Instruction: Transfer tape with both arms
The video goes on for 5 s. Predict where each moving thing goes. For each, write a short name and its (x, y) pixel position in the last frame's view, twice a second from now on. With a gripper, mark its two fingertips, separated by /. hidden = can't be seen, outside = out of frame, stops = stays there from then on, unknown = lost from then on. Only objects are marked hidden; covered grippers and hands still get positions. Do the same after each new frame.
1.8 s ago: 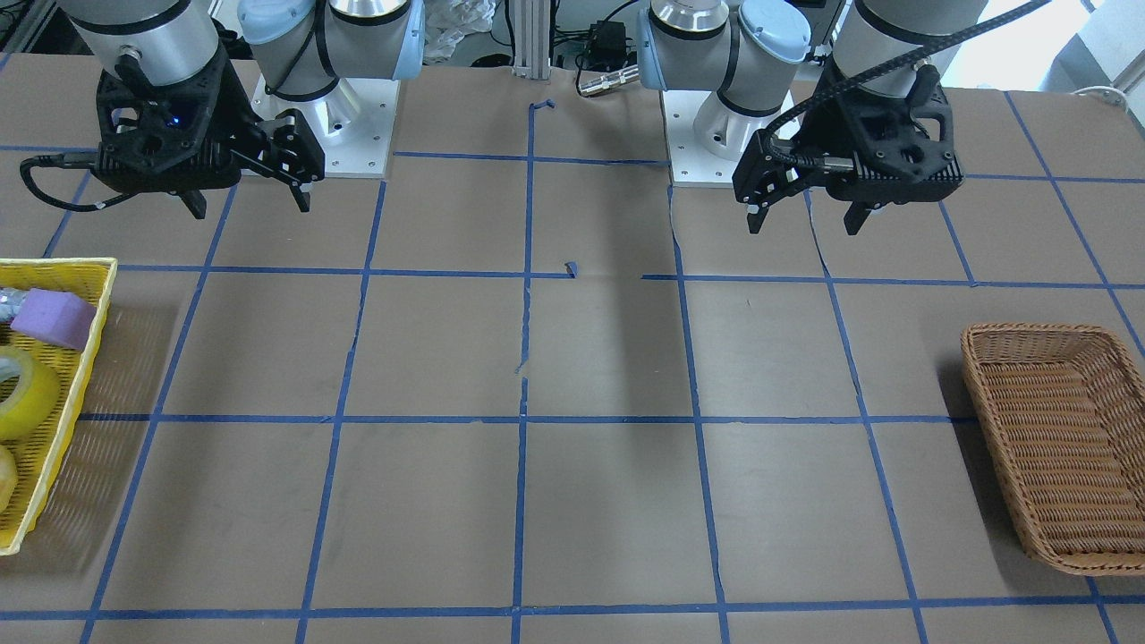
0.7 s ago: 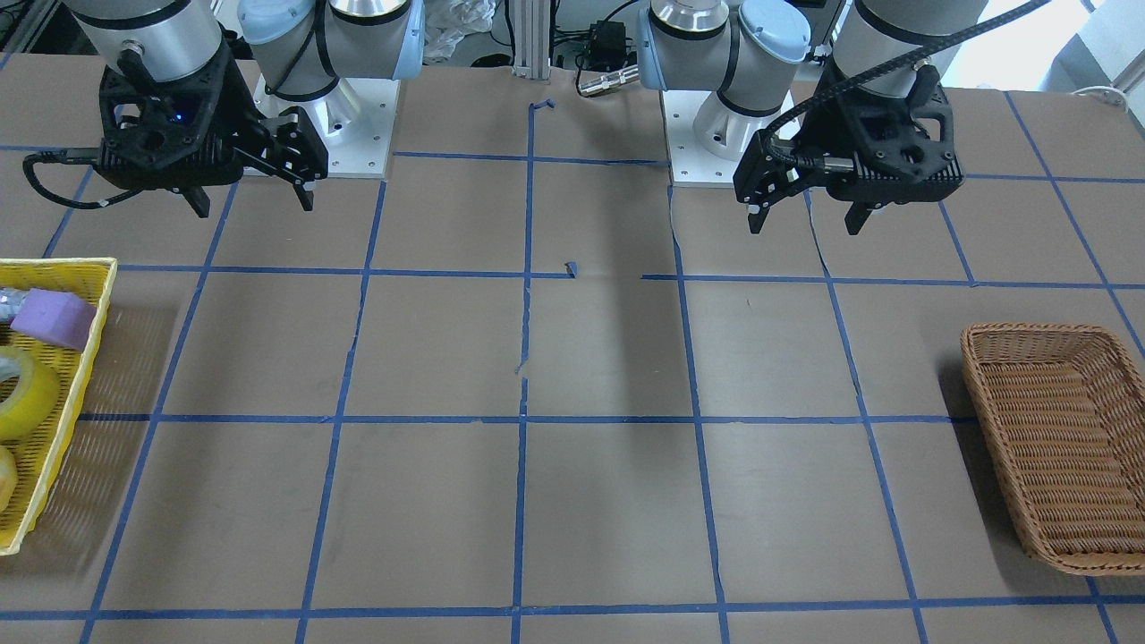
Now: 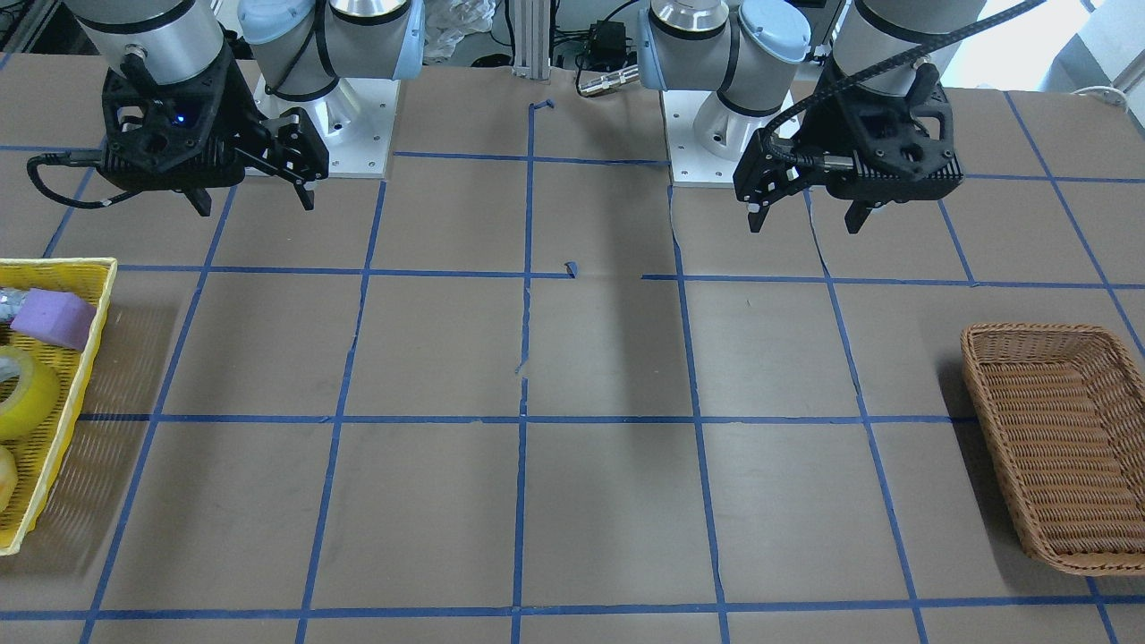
yellow tape roll: (14, 392) (14, 392) (14, 392) (14, 392) (14, 392) (14, 392) (14, 392) (12, 391) (3, 388) (19, 387) (129, 404)
robot's right gripper: (307, 204)/(212, 209) (307, 204)/(213, 210) (296, 212)/(201, 216) (194, 252)/(100, 246) (15, 329)/outside outside (23, 422)/outside (37, 410)/outside (10, 404)/outside outside (170, 399)/(151, 396)

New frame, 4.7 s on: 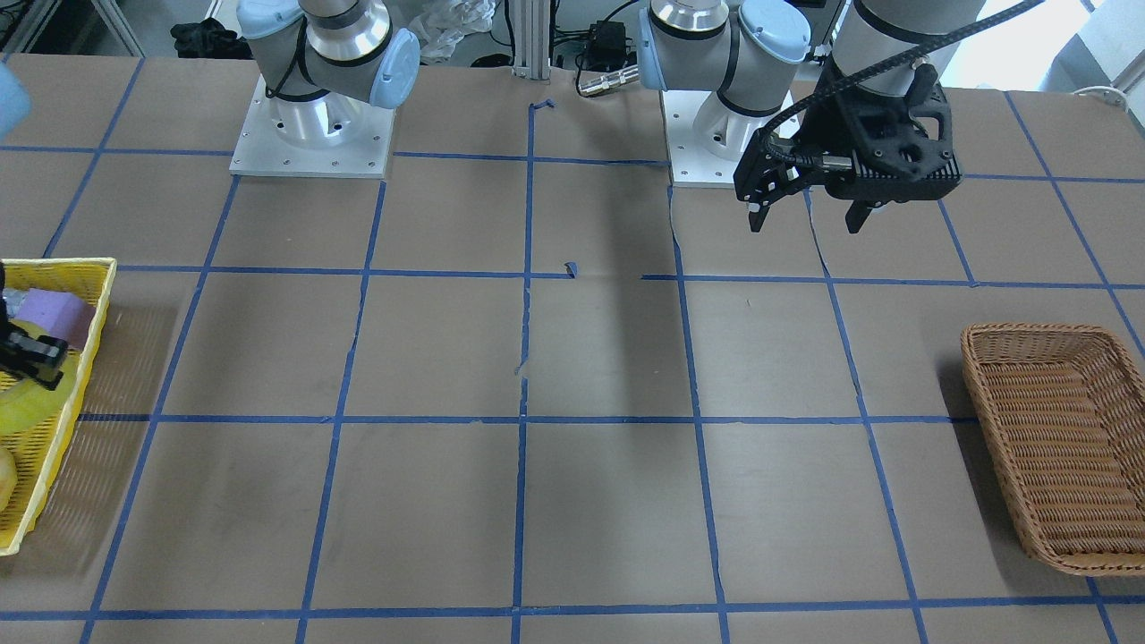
yellow tape roll: (29, 386) (221, 420) (407, 453) (473, 458) (515, 462) stops
robot's left gripper: (844, 227)/(756, 227) (845, 227)/(757, 227) (845, 227)/(757, 227) (846, 227)/(757, 227) (846, 227)/(757, 227) (843, 223)/(755, 222) (837, 241)/(748, 241) (719, 330)/(636, 326) (641, 427)/(566, 426) (606, 460)/(537, 458) (586, 463)/(532, 464)
robot's right gripper: (52, 383)/(33, 379) (302, 420)/(283, 418) (476, 451)/(459, 447) (547, 461)/(532, 457) (566, 467)/(540, 460) (552, 436)/(479, 427) (413, 363)/(323, 369) (344, 248)/(250, 255) (330, 238)/(236, 244) (319, 233)/(223, 237) (306, 231)/(209, 233)

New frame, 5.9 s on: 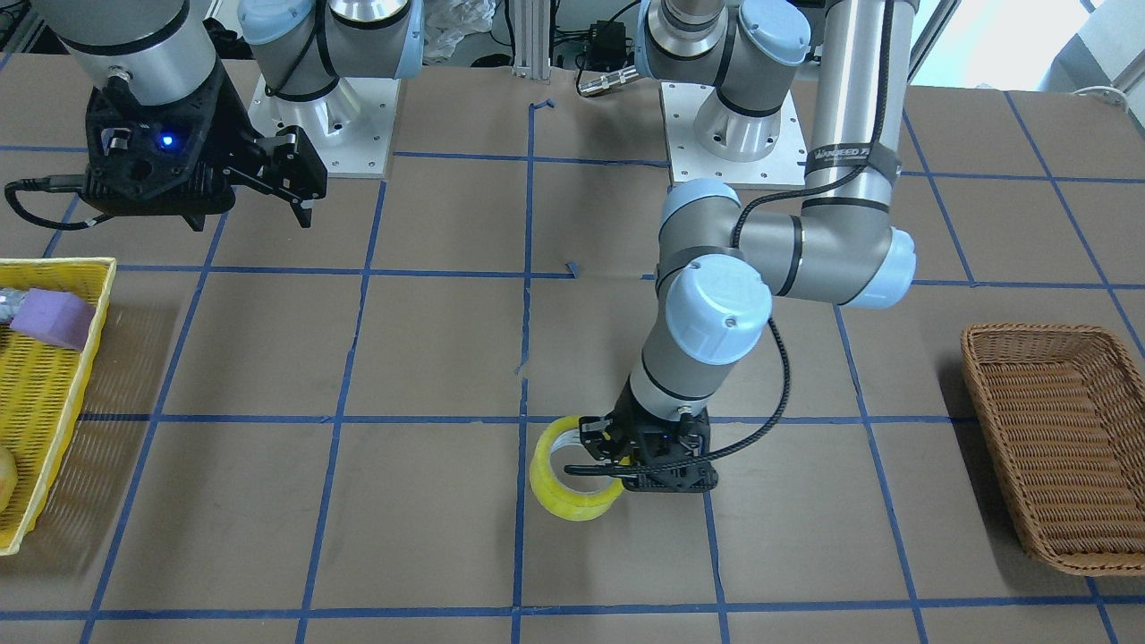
yellow tape roll: (578, 469) (754, 448) (945, 432) (1099, 424) (1087, 432) (1075, 440) (1065, 447) stops
robot's left gripper: (624, 468)/(608, 467) (818, 450)/(801, 449) (1070, 424)/(1053, 420) outside (1131, 451)/(1115, 446) (1122, 456)/(1098, 448) outside/(1107, 418) (1086, 382)/(1005, 368) (869, 274)/(786, 272) (829, 250)/(743, 249) (844, 255)/(756, 259)

